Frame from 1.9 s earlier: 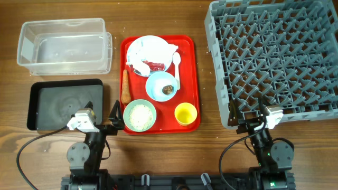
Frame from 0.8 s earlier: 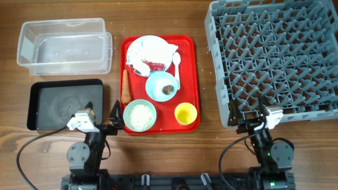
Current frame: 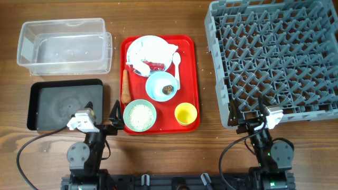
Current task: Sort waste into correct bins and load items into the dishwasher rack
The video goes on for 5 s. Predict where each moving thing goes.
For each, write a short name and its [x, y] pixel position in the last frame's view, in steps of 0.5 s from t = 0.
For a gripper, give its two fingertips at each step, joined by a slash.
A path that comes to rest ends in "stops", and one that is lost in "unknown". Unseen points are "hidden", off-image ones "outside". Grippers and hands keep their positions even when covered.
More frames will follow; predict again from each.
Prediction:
large crumpled white napkin: [159, 51] [159, 51] [159, 51] [159, 51] [159, 51] [156, 46] [149, 18] hidden [64, 50] stops
robot's left gripper: [92, 102]/[117, 101] [96, 96]/[122, 100] [91, 76]/[120, 79] [113, 64]/[136, 59] [141, 51]/[164, 52] [156, 59]/[156, 59] [141, 22]/[142, 22] [65, 51]/[89, 40] [124, 50]/[147, 46] [133, 64]/[153, 61] [139, 38]/[139, 38]
robot's right gripper: [232, 100]/[257, 95] [224, 105]/[247, 94] [225, 85]/[252, 70] [210, 74]/[229, 68] [210, 79]/[229, 74] [210, 80]/[230, 76] [210, 80]/[230, 76] [211, 81]/[230, 76] [211, 82]/[230, 78] [212, 83]/[232, 80] [212, 83]/[232, 80]

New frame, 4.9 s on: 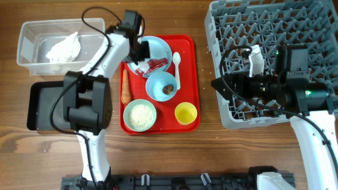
small twisted white napkin: [140, 60] [97, 53] [79, 50] [79, 50] [79, 50] [79, 50] [79, 50] hidden hidden hidden [77, 49]
red wrapper: [152, 66] [152, 66] [152, 66] [152, 66] [152, 65] [144, 61] [83, 25] hidden hidden hidden [92, 47]
robot's left gripper: [143, 56]/[143, 56] [68, 37]/[86, 29] [97, 53]/[122, 45] [136, 58]/[158, 65] [142, 64]/[156, 68] [147, 61]/[147, 61] [74, 30]/[94, 25] [73, 37]/[99, 29] [108, 79]/[134, 70] [118, 96]/[137, 89] [121, 89]/[137, 86]

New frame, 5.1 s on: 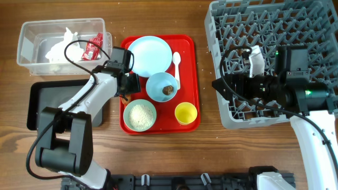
carrot: [126, 88] [103, 87] [80, 87] [65, 100] [68, 109] stops
green bowl: [140, 116] [140, 116] [140, 116] [140, 117] [140, 117] [140, 117] [140, 117] [138, 116] [138, 102] [112, 98] [85, 95]
white rice: [140, 117] [141, 117] [141, 117] [141, 118] [141, 118] [141, 118] [141, 118] [139, 117] [139, 105] [112, 100] [84, 97]
robot's left gripper: [123, 89]/[137, 87] [129, 89]/[135, 88] [119, 68]/[124, 67] [56, 99]/[59, 95] [55, 96]/[70, 76] [138, 98]/[161, 100] [152, 119]/[160, 122] [153, 121]/[153, 121] [156, 107]/[156, 107] [143, 98]/[143, 98] [93, 86]/[93, 86]

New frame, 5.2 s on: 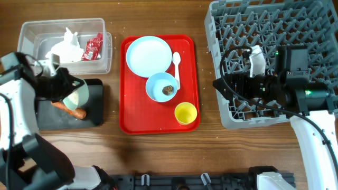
green bowl: [76, 94] [66, 92] [56, 87] [53, 82] [52, 79] [79, 79] [133, 101] [136, 116] stops
white rice: [73, 97] [65, 106] [60, 111] [62, 109] [65, 107] stops
robot's left gripper: [84, 82]/[84, 82] [67, 81]/[67, 81] [52, 78]/[52, 78] [45, 71]/[45, 71] [45, 71]/[45, 71] [75, 69]/[75, 69] [148, 100]/[148, 100] [150, 118]/[155, 119] [153, 77]/[174, 83] [174, 82]/[181, 86] [175, 84]/[175, 84]

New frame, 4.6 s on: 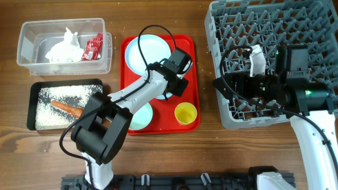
light blue bowl: [160, 85] hidden [82, 91] [70, 83] [101, 77] [142, 74] [154, 88] stops
brown food scrap: hidden hidden [80, 92] [68, 91] [63, 92] stops
yellow cup: [186, 113] [186, 113] [186, 113] [186, 113] [186, 113] [186, 113] [186, 113] [186, 113] [186, 113] [185, 113] [178, 95]
light blue plate: [148, 55] [144, 52] stops
robot's left gripper: [175, 84]/[179, 86] [174, 81]/[174, 81] [106, 73]/[106, 73] [66, 74]/[66, 74] [64, 70]/[64, 70] [157, 76]/[157, 76] [162, 91]/[170, 94] [164, 89]/[178, 92] [175, 108]/[189, 114] [174, 112]/[180, 114] [160, 77]/[160, 77]
robot's right gripper: [214, 83]/[235, 80] [214, 82]/[235, 79] [215, 82]/[236, 79] [215, 82]/[236, 79] [215, 82]/[236, 79] [215, 82]/[236, 79] [215, 82]/[236, 79] [219, 76]/[242, 76] [223, 74]/[248, 76] [223, 74]/[248, 76] [217, 68]/[239, 69]

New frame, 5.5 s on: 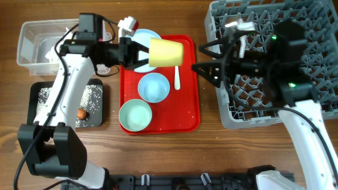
light blue bowl: [154, 88] [154, 88] [154, 88] [154, 88] [154, 88] [154, 88] [154, 88] [154, 88] [160, 94] [170, 102] [170, 102]
yellow cup: [166, 53] [180, 59] [228, 63] [236, 91] [242, 109] [242, 109] [242, 109] [242, 109] hidden hidden [242, 109]
light blue plate: [142, 51] [142, 51] [142, 51] [142, 51] [142, 51] [142, 51] [142, 51] [142, 51] [142, 55] [182, 45] [262, 16]
robot's left gripper: [159, 56]/[159, 56] [175, 64]/[175, 63] [161, 69]/[170, 66] [145, 72]/[156, 70] [144, 72]/[157, 70] [139, 72]/[153, 70] [102, 75]/[124, 69] [86, 78]/[115, 66] [82, 79]/[111, 67] stops
robot's right gripper: [191, 67]/[198, 49] [178, 65]/[179, 56] [225, 65]/[238, 67] [242, 95]/[263, 100] [234, 95]/[260, 103] [201, 43]/[227, 42] [164, 39]/[186, 39] [154, 55]/[165, 57] [158, 61]/[163, 62] [181, 29]/[181, 29] [317, 10]/[318, 10]

